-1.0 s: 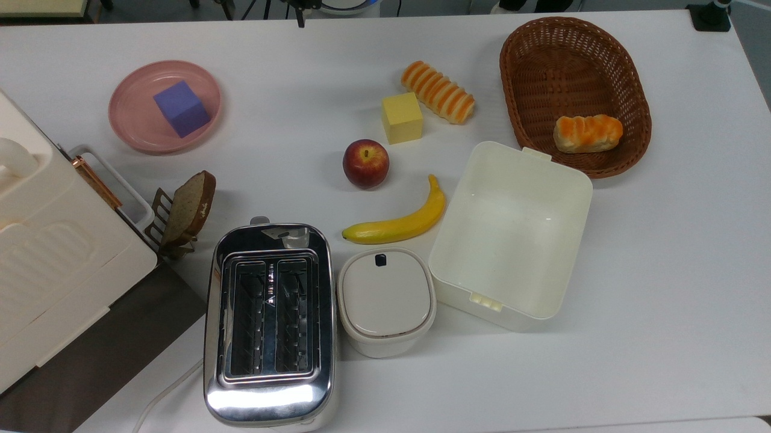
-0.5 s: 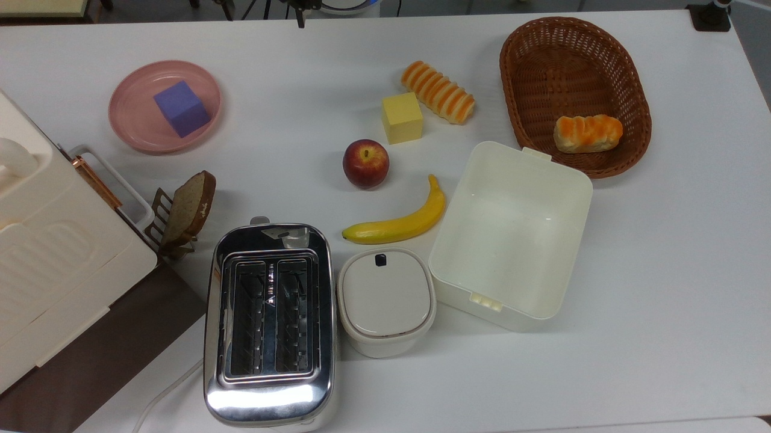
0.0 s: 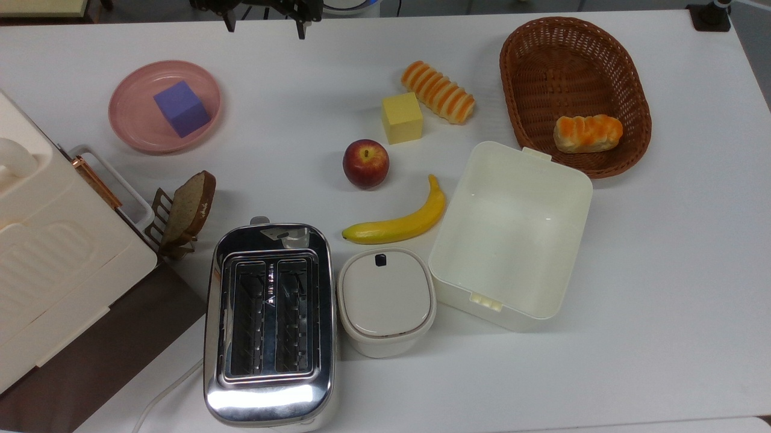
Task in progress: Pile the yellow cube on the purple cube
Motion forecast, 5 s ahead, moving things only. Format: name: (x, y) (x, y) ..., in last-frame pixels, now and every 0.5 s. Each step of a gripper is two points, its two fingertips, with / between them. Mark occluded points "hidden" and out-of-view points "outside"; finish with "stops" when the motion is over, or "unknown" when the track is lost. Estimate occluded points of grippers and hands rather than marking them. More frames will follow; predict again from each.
yellow cube: (402, 118) (402, 118) (402, 118) (402, 118) (404, 118) (364, 85) (240, 70) (152, 88) (155, 94) (163, 80) (169, 83)
gripper: (235, 26)/(300, 33) (290, 50)/(353, 50) (385, 87)/(438, 76) (388, 119)/(433, 108) (386, 123)/(430, 113) (376, 89)/(409, 84) (212, 71)/(249, 68) (134, 91)/(167, 89) (139, 97)/(171, 93) (146, 81)/(178, 76) (135, 80)/(186, 71)

